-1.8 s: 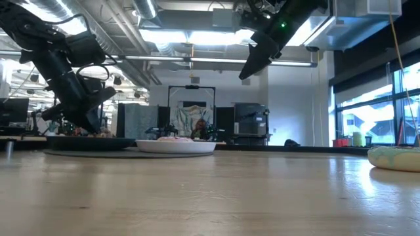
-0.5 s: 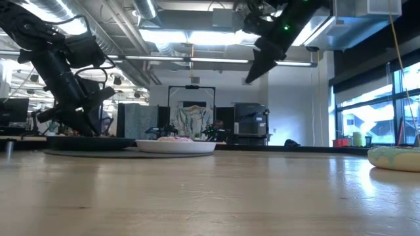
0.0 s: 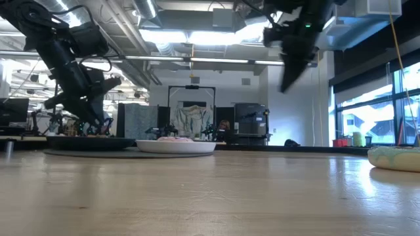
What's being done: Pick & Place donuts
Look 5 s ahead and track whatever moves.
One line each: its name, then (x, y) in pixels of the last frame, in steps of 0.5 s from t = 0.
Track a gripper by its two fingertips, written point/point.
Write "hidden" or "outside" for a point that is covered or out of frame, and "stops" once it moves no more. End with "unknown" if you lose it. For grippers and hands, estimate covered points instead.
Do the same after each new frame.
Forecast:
green frosted donut: (402, 159) (402, 159) (400, 159) (318, 123) (236, 87) (210, 104) (200, 128) (198, 131) (195, 133) stops
robot's left gripper: (96, 123)/(103, 122) (135, 99)/(139, 94) (140, 93)/(143, 89) (139, 94)/(143, 89) (139, 93)/(143, 89) (139, 94)/(142, 90) (139, 94)/(142, 90) (139, 94)/(142, 90) (138, 95)/(142, 90) (134, 100)/(138, 96) (135, 99)/(138, 95)
robot's right gripper: (282, 92)/(284, 93) (382, 130)/(380, 130) (405, 156)/(402, 156) (337, 127)/(337, 127) (227, 73)/(227, 73) (207, 113)/(207, 113) (203, 129)/(203, 129) (202, 134)/(203, 134) (208, 117)/(209, 117) (272, 83)/(269, 91) (369, 101)/(356, 107)

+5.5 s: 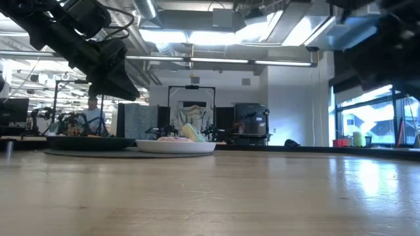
small purple donut: hidden hidden hidden (251, 77) (209, 65) (194, 59) (193, 59) (192, 60) (173, 80) (125, 108) (90, 120)
robot's left gripper: (135, 99)/(137, 95) (135, 99)/(138, 95) (140, 92)/(143, 88) (167, 55)/(167, 50) (186, 49)/(187, 46) (188, 51)/(191, 48) (183, 58)/(187, 56) (185, 58)/(187, 57) (176, 71)/(176, 71) (114, 109)/(114, 108) (80, 113)/(80, 113)
robot's right gripper: outside outside outside (253, 73)/(253, 73) (212, 60)/(212, 60) (197, 53)/(197, 53) (195, 53)/(195, 53) (195, 53)/(195, 53) (213, 52)/(217, 50) (247, 63)/(248, 62) (250, 65)/(251, 64)

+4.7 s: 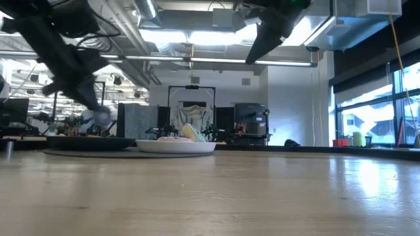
small purple donut: (102, 117) (82, 123) (77, 136) stops
robot's left gripper: (98, 110)/(98, 110) (78, 115)/(78, 115) (74, 131)/(74, 131) (75, 131)/(77, 130) (71, 130)/(79, 129) (73, 127)/(83, 126) (143, 80)/(146, 73) (158, 82)/(160, 75) (158, 81)/(161, 74) (158, 81)/(161, 74) (159, 77)/(159, 68)
robot's right gripper: (248, 64)/(249, 62) (250, 65)/(251, 64) (250, 66)/(251, 64) (250, 66)/(251, 64) (250, 66)/(251, 64) (269, 76)/(268, 75) (394, 82)/(369, 93) outside outside outside (301, 96)/(298, 95)

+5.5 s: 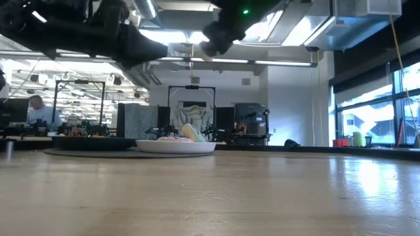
small chocolate donut: (207, 52) hidden hidden hidden (173, 59) (134, 91) (95, 123) (82, 133) (83, 136) (87, 136) (89, 137)
robot's left gripper: (166, 54)/(167, 50) (176, 55)/(179, 53) (173, 60)/(177, 59) (176, 59)/(176, 59) (167, 57)/(167, 57) (122, 99)/(122, 99) (90, 119)/(90, 119) (75, 125)/(76, 124) (73, 134)/(74, 134) (77, 133)/(80, 132) (72, 134)/(82, 131)
robot's right gripper: (207, 49)/(208, 48) (181, 52)/(182, 51) (185, 56)/(186, 55) (186, 58)/(187, 57) (201, 53)/(207, 47) (226, 66)/(227, 65) (226, 69)/(228, 68) (230, 72)/(230, 70) stops

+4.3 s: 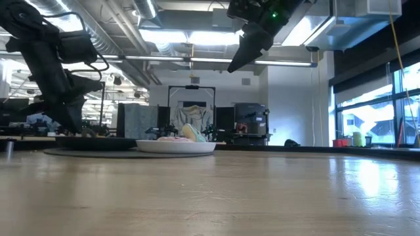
small chocolate donut: (87, 136) (88, 136) (90, 137) (95, 134) (93, 136) stops
robot's left gripper: (78, 133)/(80, 132) (74, 133)/(81, 132) (70, 133)/(82, 131) (82, 127)/(95, 124) (70, 134)/(85, 131) (72, 131)/(86, 129) (76, 124)/(90, 121) (106, 104)/(116, 98) (110, 102)/(119, 95) stops
robot's right gripper: (230, 72)/(231, 70) (230, 72)/(231, 70) (230, 72)/(231, 70) (246, 83)/(246, 81) (256, 88)/(256, 86) (276, 86)/(274, 86) (332, 74)/(328, 78) outside outside outside outside

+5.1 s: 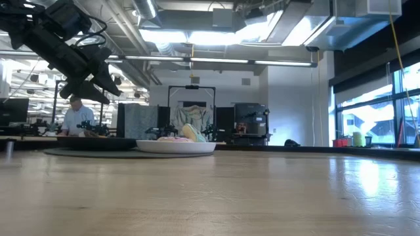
white frosted donut: hidden hidden hidden hidden (190, 61) (190, 62) (189, 62) (188, 61) (186, 59) (185, 57) (177, 73)
robot's left gripper: (110, 102)/(119, 95) (112, 101)/(121, 92) (146, 60)/(148, 48) (173, 51)/(175, 45) (176, 54)/(182, 52) (178, 49)/(184, 47) (178, 52)/(183, 51) (176, 55)/(180, 54) (172, 57)/(176, 56) (173, 57)/(176, 56) (173, 58)/(173, 58)
robot's right gripper: outside outside (256, 46)/(256, 46) (211, 44)/(211, 44) (196, 54)/(196, 53) (199, 56)/(199, 56) (196, 55)/(196, 55) (195, 54)/(195, 54) (188, 49)/(188, 48) stops

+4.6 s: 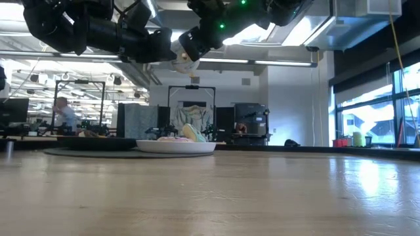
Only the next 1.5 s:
white frosted donut: (184, 57) (175, 77) (165, 96) (156, 116)
robot's left gripper: (174, 57)/(176, 56) (173, 58)/(173, 58) (164, 86)/(164, 86) (142, 111)/(142, 111)
robot's right gripper: (187, 48)/(187, 48) (187, 47)/(192, 44) (223, 52)/(226, 50) (229, 56)/(232, 55)

